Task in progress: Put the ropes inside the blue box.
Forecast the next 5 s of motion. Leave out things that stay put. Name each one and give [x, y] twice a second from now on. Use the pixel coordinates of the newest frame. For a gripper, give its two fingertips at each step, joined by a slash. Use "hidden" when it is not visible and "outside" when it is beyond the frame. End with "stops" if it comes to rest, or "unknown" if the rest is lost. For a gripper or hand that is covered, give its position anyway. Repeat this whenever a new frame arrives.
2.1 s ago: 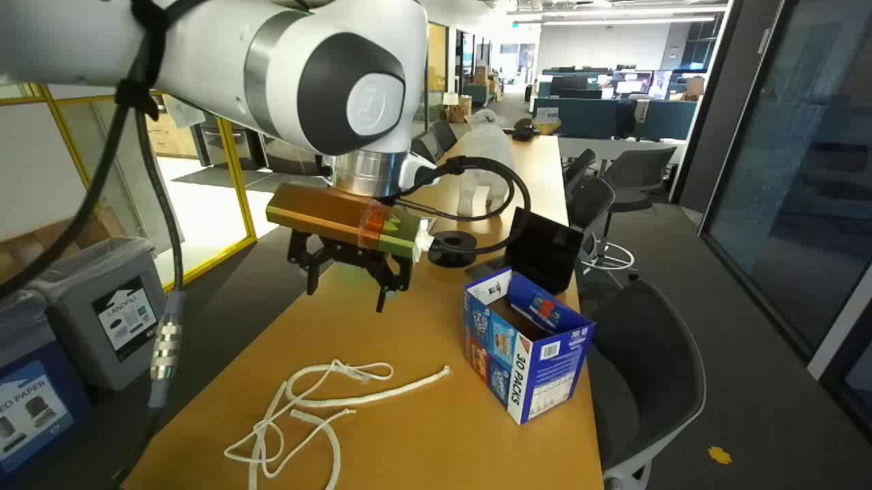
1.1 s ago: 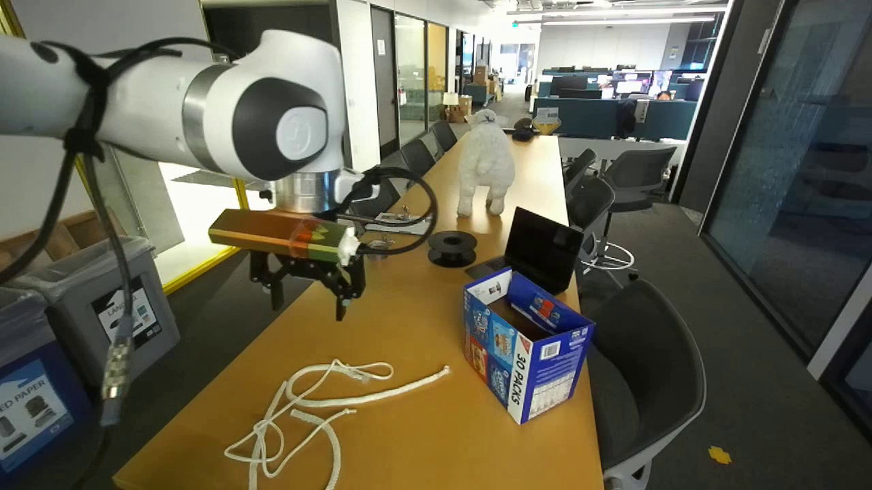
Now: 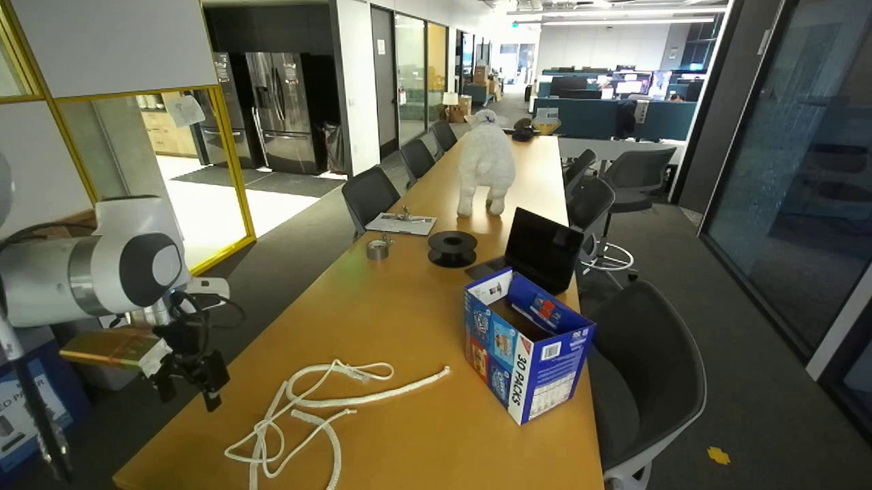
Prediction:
thin white rope: [302, 414] [302, 414] [302, 414] [302, 414] [302, 414] [302, 414] [302, 414] [304, 414] [309, 414] [363, 372] [426, 324]
thick white rope: [292, 446] [292, 446] [292, 446] [292, 446] [292, 446] [292, 446] [292, 446] [292, 446] [296, 444] [349, 401] [408, 352]
gripper: [216, 404]/[174, 398] [213, 429]/[172, 422] [251, 419]/[211, 417] [270, 418]/[232, 419] [285, 429]/[248, 428] [288, 422]/[253, 414] [287, 426]/[253, 415] [280, 425]/[262, 420] [280, 425]/[276, 424] [361, 381]/[357, 380] [449, 304]/[445, 304]

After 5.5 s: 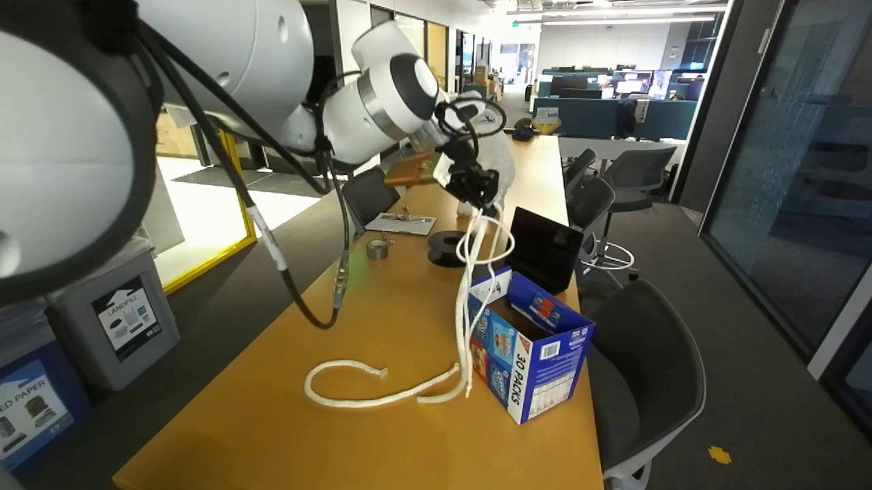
thin white rope: [484, 279] [503, 197] [520, 156] [535, 137] [541, 145] [547, 153] [540, 184] [527, 212] [505, 227] [498, 247] [493, 266]
thick white rope: [463, 306] [481, 225] [496, 179] [510, 154] [521, 159] [532, 163] [527, 185] [517, 207] [504, 229] [498, 251] [495, 269]
gripper: [494, 215]/[490, 215] [517, 109]/[513, 110] [533, 58]/[530, 59] [548, 37]/[546, 38] [565, 28]/[563, 29] [564, 49]/[562, 50] [560, 91]/[558, 91] [541, 126]/[539, 126] [519, 164]/[517, 165] [512, 196]/[510, 196] [503, 231]/[501, 231]

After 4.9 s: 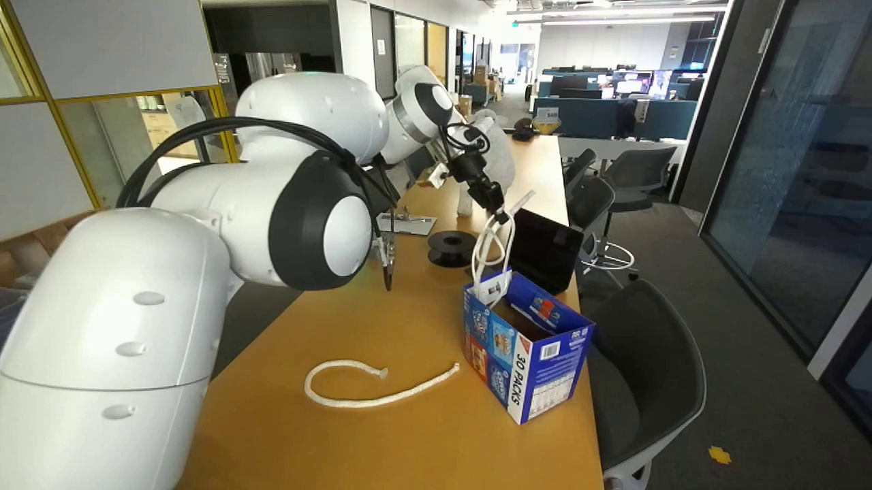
thin white rope: [493, 261] [493, 278] [492, 294] [497, 301] [506, 302] [504, 307] [507, 317] [515, 327] hidden hidden hidden
thick white rope: [493, 267] [498, 276] [503, 285] [508, 289] [511, 289] [509, 293] [518, 303] [538, 313] hidden hidden hidden
gripper: [507, 220]/[505, 220] [499, 265]/[497, 265] [509, 289]/[507, 288] [520, 262]/[517, 261] [522, 271]/[520, 270] [514, 287]/[512, 286] [507, 290]/[505, 289] [504, 290]/[488, 286] [458, 273]/[429, 267] [389, 289]/[355, 284] [331, 317]/[294, 317]

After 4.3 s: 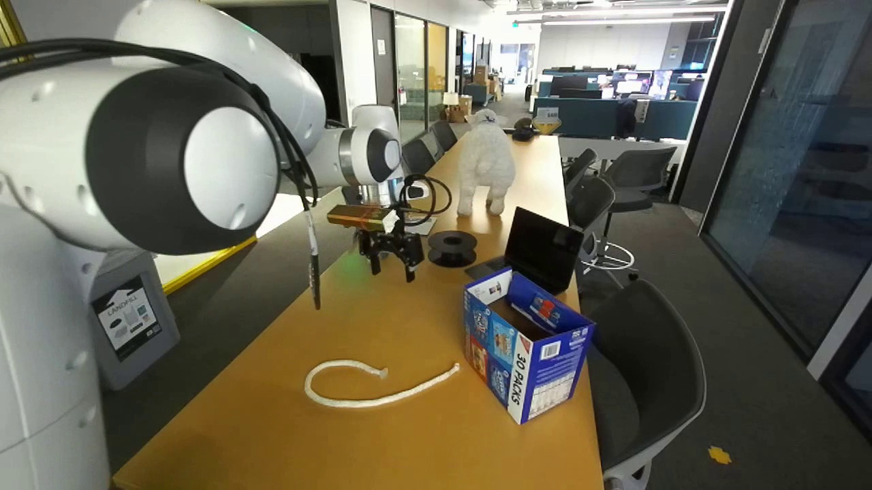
short thick white rope: [376, 385] [376, 385] [376, 385] [376, 385] [376, 385] [376, 385] [376, 385] [383, 382] [404, 371] [425, 360] [463, 310]
gripper: [411, 280]/[380, 274] [344, 309]/[308, 308] [316, 332]/[278, 334] [297, 363]/[258, 372] [336, 373]/[301, 390] [334, 383]/[299, 400] [335, 386]/[299, 402] [329, 391]/[307, 400] [324, 393]/[320, 395] [381, 353]/[378, 354] [449, 274]/[445, 276]

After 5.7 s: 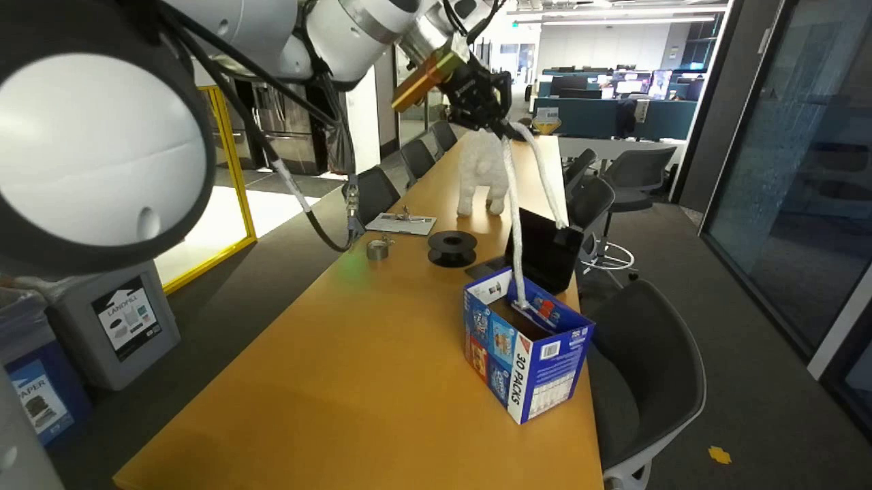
short thick white rope: [531, 207] [530, 222] [528, 240] [524, 265] [513, 270] [511, 269] [509, 271] [501, 281] [496, 290] hidden hidden
gripper: [514, 132]/[509, 135] [516, 135]/[511, 137] [521, 180]/[517, 181] [518, 207]/[514, 208] [510, 223]/[505, 224] [504, 221]/[499, 221] [510, 217]/[505, 217] [497, 240]/[492, 240] [494, 256]/[483, 256] [514, 269]/[479, 273] [502, 291]/[450, 295]

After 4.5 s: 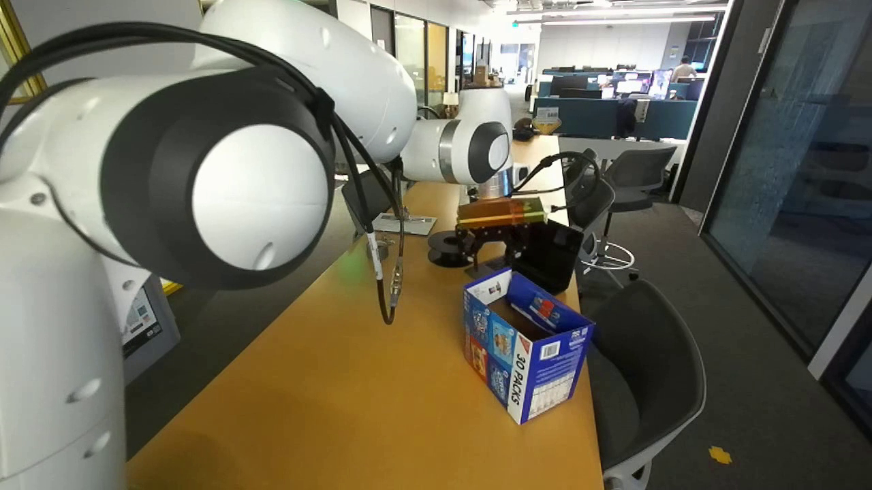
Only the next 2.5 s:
gripper: [513, 267]/[480, 270] [505, 290]/[453, 294] [433, 275]/[375, 272] [317, 255]/[242, 257] [270, 308]/[197, 319] [280, 336]/[210, 347]

